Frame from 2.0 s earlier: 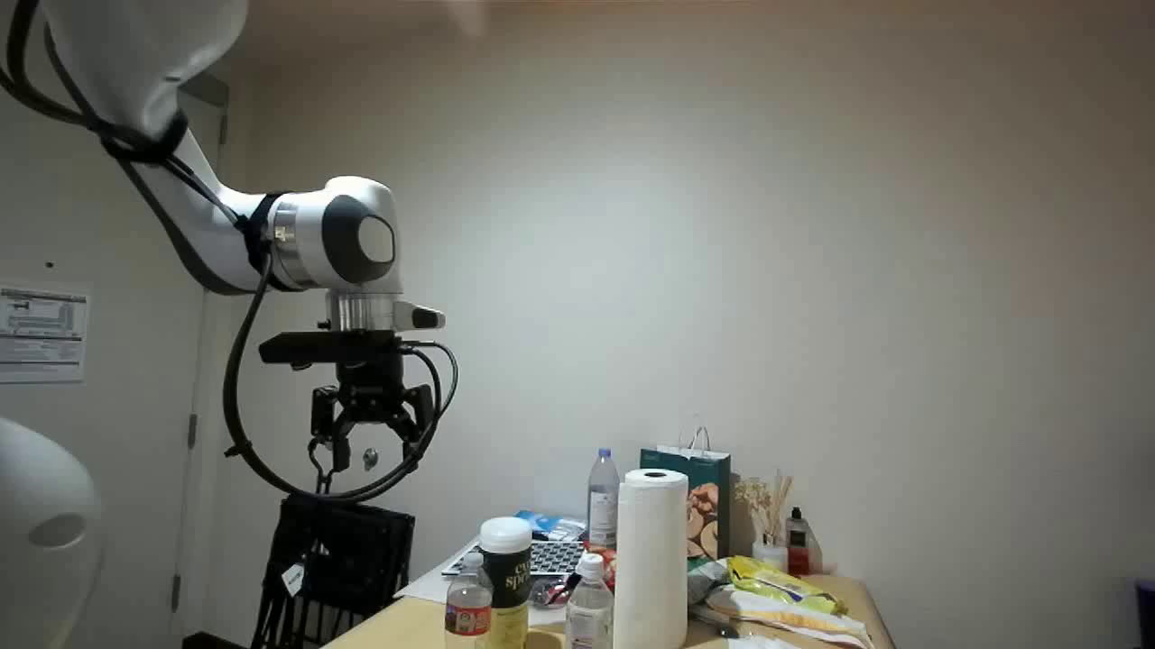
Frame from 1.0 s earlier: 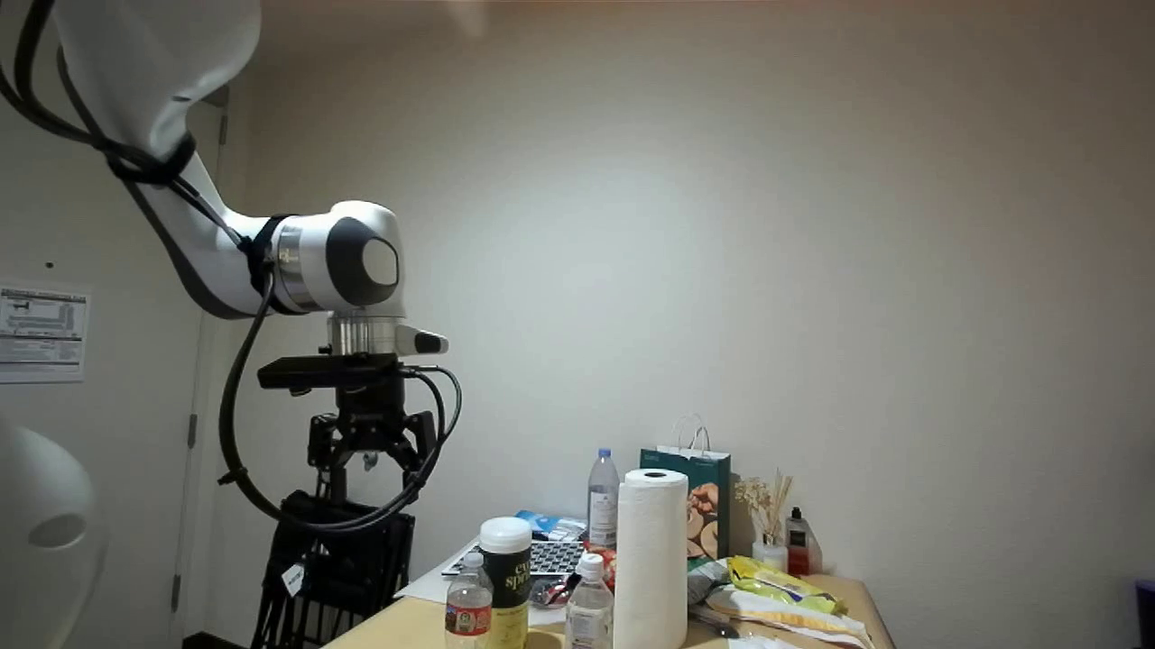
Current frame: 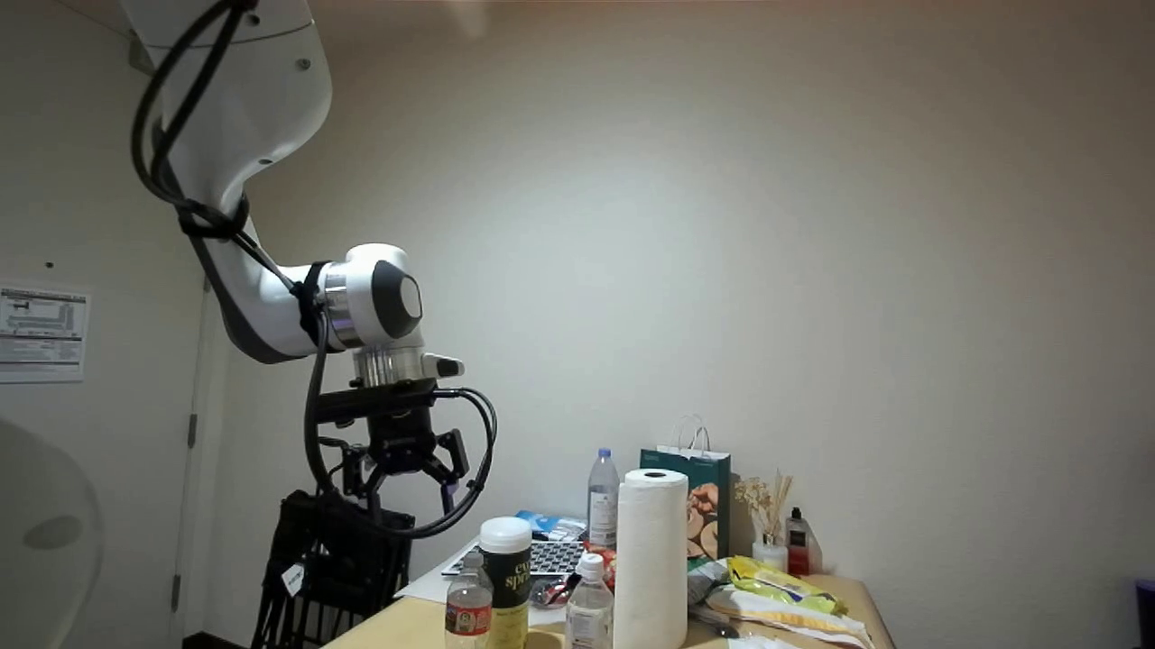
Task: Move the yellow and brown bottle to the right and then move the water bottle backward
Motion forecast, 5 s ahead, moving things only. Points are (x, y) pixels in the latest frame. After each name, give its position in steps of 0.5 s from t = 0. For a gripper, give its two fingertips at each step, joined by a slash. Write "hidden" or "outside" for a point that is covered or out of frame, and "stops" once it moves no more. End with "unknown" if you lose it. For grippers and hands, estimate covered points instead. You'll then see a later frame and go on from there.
gripper: (447, 515)/(380, 526) (451, 519)/(384, 531) (475, 517)/(410, 532) (478, 507)/(419, 519) (469, 510)/(415, 515) (475, 515)/(431, 516) (484, 529)/(441, 529) (505, 534)/(464, 532) (514, 518)/(475, 517) (518, 528)/(479, 530) (521, 541)/(482, 539)

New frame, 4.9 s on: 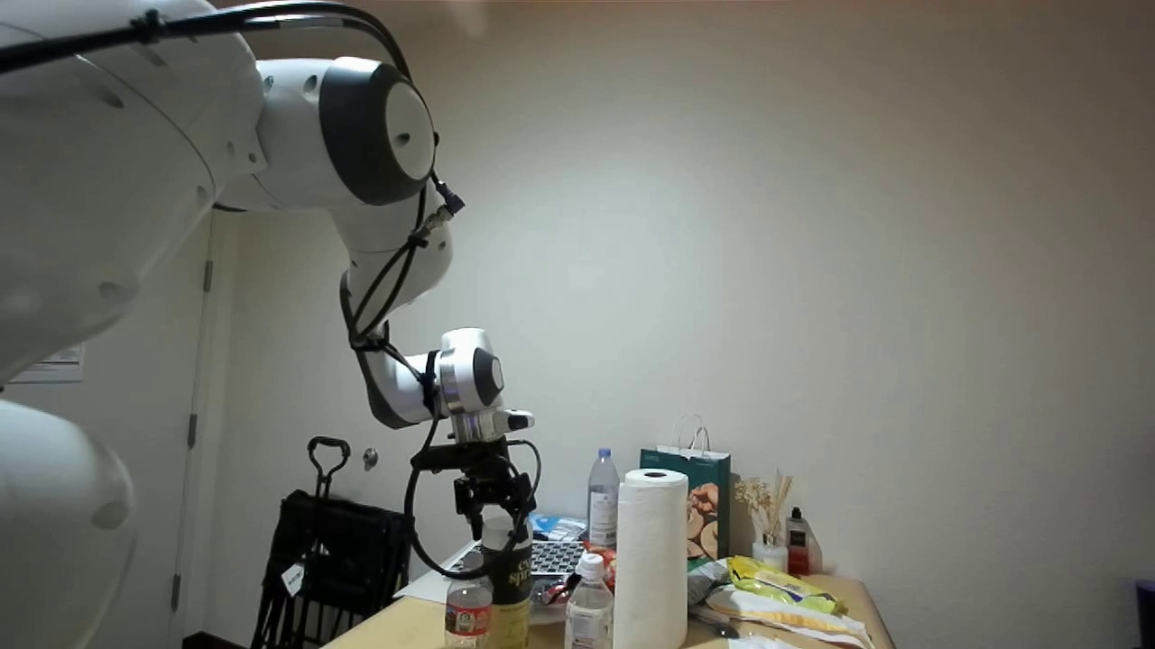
yellow and brown canister with white lid: (505, 588) (505, 587) (505, 586) (523, 564) (531, 567) (570, 539) (601, 545) (624, 573) (626, 582) (662, 605) (684, 618)
gripper: (521, 541)/(482, 539) (519, 542)/(481, 540) (517, 542)/(482, 540) (532, 515)/(501, 514) (538, 513)/(507, 512) (575, 496)/(544, 496) (606, 479)/(576, 482) (628, 512)/(599, 518) (627, 522)/(598, 526) (658, 562)/(639, 553) (674, 607)/(665, 589)

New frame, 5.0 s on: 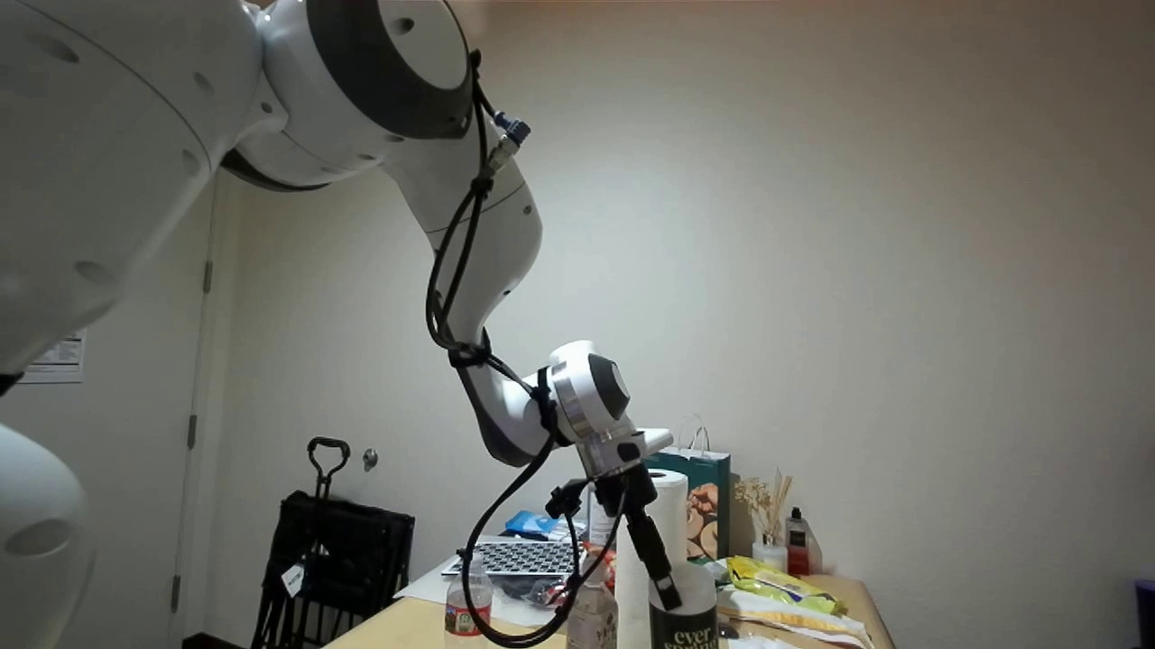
gripper: (674, 607)/(665, 589) (674, 608)/(666, 590) (685, 618)/(680, 604) (683, 637)/(678, 620) (674, 597)/(667, 586) (663, 559)/(653, 552) (623, 508)/(608, 511) (559, 458)/(540, 477) (538, 472)/(517, 485) (483, 506)/(460, 509) (483, 517)/(459, 520)

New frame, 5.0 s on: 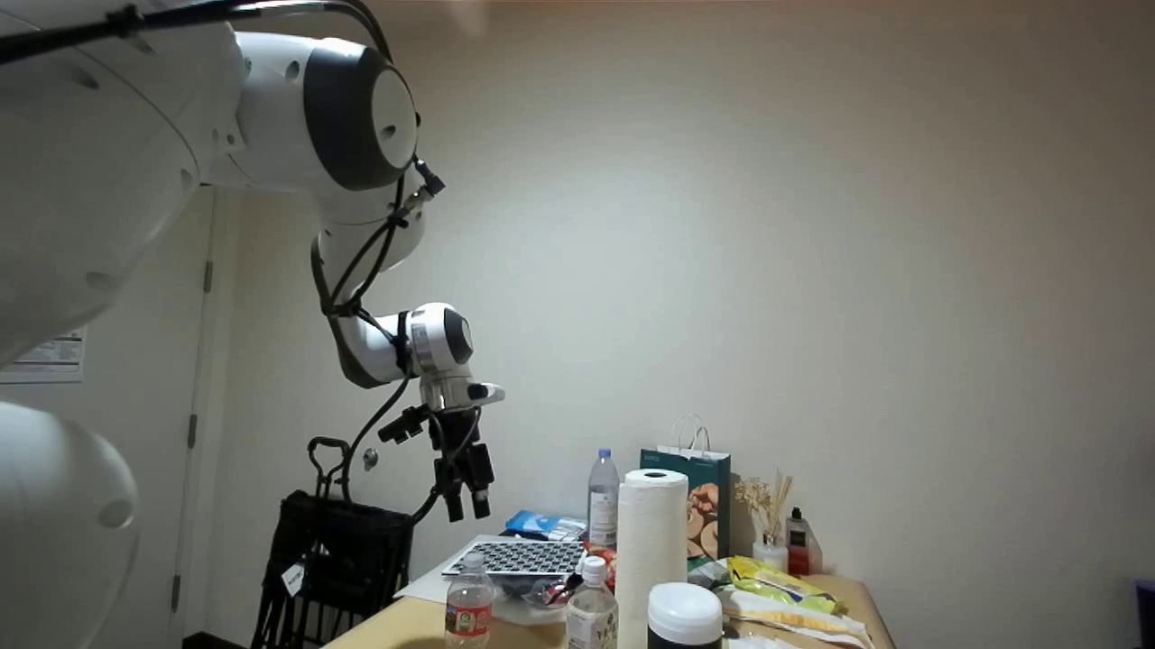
water bottle with red label: (467, 611) (467, 611) (467, 611) (467, 611) (467, 611) (467, 611) (467, 611) (473, 610) (485, 606) (498, 603) (502, 601)
gripper: (483, 517)/(459, 520) (471, 574)/(447, 572) (453, 615)/(434, 604) (440, 618)/(431, 611) (445, 619)/(424, 603) (474, 607)/(446, 588) (475, 606)/(448, 588) (460, 605)/(446, 594) (468, 602)/(461, 597) (495, 593)/(488, 588) (499, 591)/(485, 584)

